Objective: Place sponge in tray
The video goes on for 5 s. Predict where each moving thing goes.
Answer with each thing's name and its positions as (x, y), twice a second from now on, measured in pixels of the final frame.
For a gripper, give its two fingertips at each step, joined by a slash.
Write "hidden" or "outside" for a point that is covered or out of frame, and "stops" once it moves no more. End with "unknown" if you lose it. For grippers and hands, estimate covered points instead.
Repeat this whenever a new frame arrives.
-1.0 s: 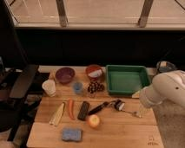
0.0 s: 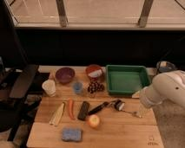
robot's right gripper: (138, 116)/(132, 98) (138, 116)/(132, 98) (138, 116)/(132, 98) (138, 116)/(132, 98) (127, 119)/(119, 102) (111, 126)/(101, 109) (111, 126)/(101, 109) (96, 131)/(86, 115) (83, 138)/(71, 124) (81, 142)/(71, 129) (80, 140)/(74, 133)

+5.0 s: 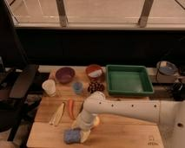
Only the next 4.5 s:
blue sponge: (73, 136) (78, 125) (90, 102) (97, 92) (104, 87) (118, 82) (125, 79) (123, 78) (120, 77) (122, 78)
robot's right gripper: (80, 140)/(74, 133) (81, 128)/(80, 126) (93, 104)/(92, 103) (102, 93)/(101, 92) (106, 90)/(105, 89) (123, 84)/(123, 83) (131, 81)/(131, 80) (126, 81)/(126, 79) (124, 85)/(121, 75) (126, 88)/(124, 74)

